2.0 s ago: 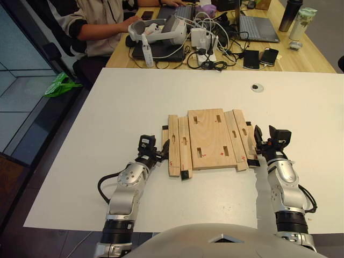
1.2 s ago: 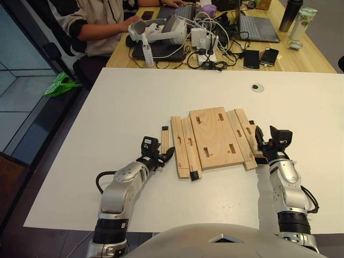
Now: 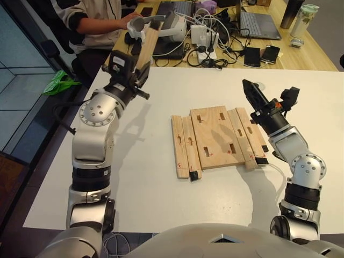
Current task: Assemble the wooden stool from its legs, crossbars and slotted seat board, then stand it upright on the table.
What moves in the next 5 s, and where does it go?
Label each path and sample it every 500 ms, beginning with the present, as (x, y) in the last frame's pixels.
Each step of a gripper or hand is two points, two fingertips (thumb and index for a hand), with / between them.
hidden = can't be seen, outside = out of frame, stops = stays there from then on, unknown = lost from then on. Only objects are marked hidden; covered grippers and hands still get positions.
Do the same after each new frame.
black-tipped wooden crossbar: (147, 49) (203, 73) (216, 80) (214, 82) (212, 84) (209, 88) (209, 91) (216, 87) (221, 83) (227, 83) (241, 101)
left gripper: (139, 58)/(150, 61) (189, 77)/(197, 86) (202, 82)/(209, 93) (203, 84)/(210, 96) (203, 87)/(210, 97) (201, 88)/(208, 99) (203, 89)/(210, 102) (205, 90)/(212, 103) (204, 90)/(213, 107) (198, 87)/(210, 105) (171, 69)/(192, 79)
right gripper: (243, 80)/(252, 82) (212, 71)/(220, 71) (216, 84)/(222, 84) (217, 88)/(222, 87) (216, 90)/(220, 86) (211, 93)/(217, 85) (206, 98)/(215, 88) (211, 91)/(223, 82) (218, 80)/(228, 75) (227, 75)/(235, 74) (241, 94)/(249, 93)

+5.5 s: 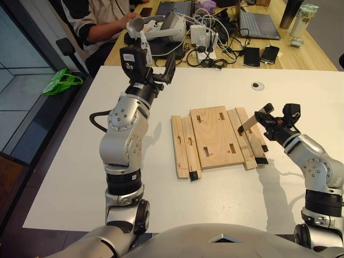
black-tipped wooden crossbar: (255, 119) (257, 119) (256, 121) (252, 123) (251, 123) (250, 124) (251, 123) (249, 123) (243, 125) (226, 136) (226, 133)
black-tipped wooden crossbar: (259, 135) hidden hidden (267, 133) stops
left gripper: (144, 51)/(174, 53) (138, 50)/(169, 51) (136, 49)/(166, 50) (137, 49)/(167, 50) (138, 48)/(167, 50) (141, 45)/(172, 52) (140, 45)/(171, 49) (141, 45)/(171, 47) (145, 44)/(175, 46) (146, 43)/(176, 44) (151, 40)/(182, 41)
right gripper: (255, 113)/(262, 112) (255, 115)/(263, 113) (253, 116)/(262, 114) (247, 117)/(256, 113) (283, 23)/(296, 22) (243, 77)/(254, 74) (275, 52)/(285, 53) (270, 92)/(277, 93) (240, 112)/(247, 109) (237, 126)/(244, 125) (238, 114)/(243, 111)
hand on the left: (137, 14)/(141, 17) (133, 11)/(137, 14) (127, 16)/(131, 20) (119, 34)/(121, 39) (115, 37)/(117, 42) (90, 52)/(84, 60) (93, 55)/(88, 62) (92, 53)/(89, 60) (91, 50)/(89, 57) (110, 52)/(109, 59) (110, 53)/(109, 59)
hand on the right: outside outside (119, 6)/(116, 13) outside outside outside outside outside outside (118, 18)/(120, 24) (122, 19)/(124, 26)

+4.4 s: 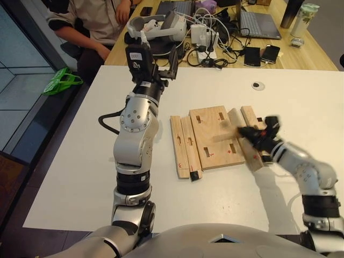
slotted wooden seat board: (216, 137) (216, 137) (216, 137) (216, 137) (214, 139) (210, 142) stops
wooden leg marked 3: (180, 147) (180, 147) (180, 147) (180, 147) (178, 148) (174, 150) stops
wooden leg marked 1: (191, 148) (191, 148) (191, 148) (191, 148) (189, 148) (186, 150) stops
wooden leg marked 4: (246, 140) (245, 141) (245, 142) (246, 141) (246, 140) (247, 139) (247, 138) (247, 138) (246, 133) (240, 101) (235, 103)
black-tipped wooden crossbar: (226, 137) (226, 134) (226, 133) (227, 135) (227, 139) (229, 144) (232, 145) (232, 145) (230, 140) (213, 129) (206, 125)
left gripper: (145, 44)/(175, 45) (150, 40)/(181, 42) (153, 39)/(184, 41) (154, 39)/(184, 41) (156, 39)/(186, 41) (158, 40)/(187, 42) (160, 39)/(189, 42) (164, 39)/(193, 40) (163, 36)/(192, 37) (160, 34)/(188, 35) (167, 49)/(191, 65)
right gripper: (237, 129)/(245, 127) (238, 116)/(243, 114) (237, 112)/(242, 107) (236, 114)/(241, 106) (232, 117)/(237, 108) (225, 122)/(233, 113) (223, 128)/(233, 114) (224, 128)/(233, 116) (227, 118)/(234, 110) (235, 75)/(247, 71) (234, 74)/(246, 73)
hand on the left: (110, 52)/(109, 59) (110, 53)/(109, 59) (110, 54)/(108, 60) (110, 56)/(108, 60) (110, 56)/(108, 61) (114, 44)/(115, 48) (119, 28)/(125, 28) (117, 29)/(121, 29) (130, 15)/(136, 17) (133, 11)/(140, 14) (134, 11)/(139, 14)
hand on the right: (117, 17)/(120, 24) (121, 19)/(123, 25) (123, 19)/(124, 26) (123, 19)/(124, 26) (121, 17)/(123, 24) (119, 16)/(121, 22) (122, 17)/(124, 23) (123, 16)/(125, 22) (121, 11)/(124, 17) outside outside

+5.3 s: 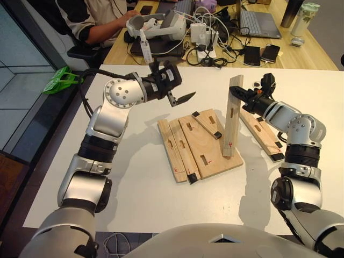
slotted wooden seat board: (210, 143) (235, 162) (240, 161) (238, 164) (236, 168) stops
wooden leg marked 4: (233, 117) (253, 136) (256, 127) (253, 135) (250, 144) stops
black-tipped wooden crossbar: (206, 125) (224, 145) (227, 145) (227, 147) (227, 149) (227, 149) (227, 149) (229, 77) (220, 61) (219, 60) (219, 58)
left gripper: (175, 62)/(196, 92) (183, 43)/(210, 70) (190, 52)/(213, 81) (191, 52)/(215, 81) (193, 53)/(217, 81) (189, 48)/(217, 75) (192, 47)/(220, 71) (199, 32)/(215, 35) (212, 26)/(223, 24) (212, 25)/(221, 24) (210, 24)/(217, 23)
right gripper: (230, 89)/(241, 88) (232, 116)/(242, 112) (228, 113)/(238, 106) (229, 113)/(238, 107) (230, 114)/(238, 109) (218, 147)/(221, 135) (219, 150)/(223, 142) (224, 81)/(234, 73) (210, 58)/(221, 48) (209, 57)/(220, 46) (211, 56)/(222, 45)

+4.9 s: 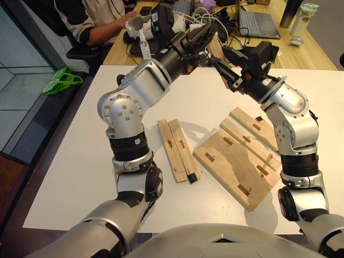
black-tipped wooden crossbar: (219, 59) (216, 53) (220, 58) (226, 68) (246, 75) (256, 92) (257, 118) (257, 121) (258, 121) (259, 122) (255, 120)
left gripper: (211, 25)/(218, 25) (208, 17)/(214, 18) (222, 19)/(226, 23) (235, 30)/(238, 38) (210, 11)/(217, 14) (193, 17)/(202, 17) (188, 46)/(196, 46) (190, 52)/(198, 53) stops
right gripper: (211, 56)/(222, 47) (210, 55)/(220, 37) (222, 59)/(231, 40) (223, 62)/(234, 46) (243, 70)/(253, 62) (255, 88)/(264, 85) (257, 114)/(267, 111) (257, 116)/(266, 114) (257, 117)/(266, 115) (257, 119)/(266, 118) (252, 118)/(261, 117)

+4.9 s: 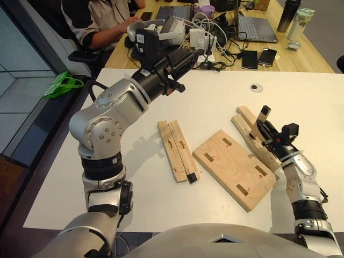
slotted wooden seat board: (236, 168) (236, 168) (236, 168) (236, 168) (236, 168) (236, 168) (236, 168) (231, 162) (210, 137) (204, 127) (204, 127)
wooden leg marked 4: (255, 142) (243, 135) stops
black-tipped wooden crossbar: (260, 123) (245, 115) (243, 116) (242, 117) (242, 117) (243, 117) stops
left gripper: (189, 51)/(200, 52) (190, 51)/(201, 51) (190, 50)/(200, 51) (188, 50)/(199, 50) (147, 43)/(159, 44) (136, 41)/(149, 42) (129, 40)/(142, 39) (123, 42)/(137, 41) (128, 37)/(142, 38) (128, 35)/(143, 36) (130, 33)/(145, 35)
right gripper: (257, 121)/(266, 120) (243, 113)/(253, 110) (239, 96)/(252, 92) (227, 57)/(245, 55) (240, 22)/(260, 20) (229, 62)/(247, 64) (261, 138)/(272, 134) (292, 230)/(292, 210) (235, 167)/(243, 153) (258, 123)/(265, 117) (212, 128)/(218, 118)

